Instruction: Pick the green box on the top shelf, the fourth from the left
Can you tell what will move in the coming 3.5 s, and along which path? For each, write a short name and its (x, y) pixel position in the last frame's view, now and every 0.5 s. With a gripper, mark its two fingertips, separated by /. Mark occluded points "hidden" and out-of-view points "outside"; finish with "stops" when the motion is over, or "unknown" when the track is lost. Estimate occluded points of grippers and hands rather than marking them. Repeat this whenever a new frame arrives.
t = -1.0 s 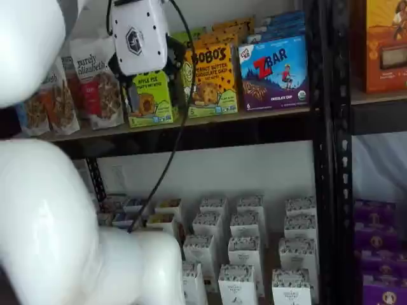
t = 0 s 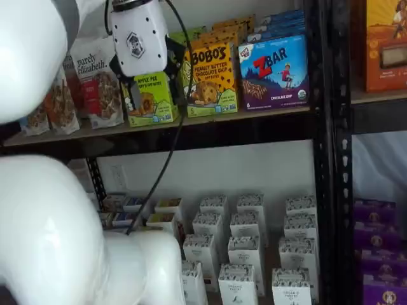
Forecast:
white robot gripper with black fingers: (138, 109)/(176, 105) (137, 104)/(174, 100) (135, 99)/(172, 95) (134, 96)/(170, 91) (132, 92)/(167, 87) (132, 87)/(165, 82) (132, 80)/(164, 75) (132, 76)/(163, 71)

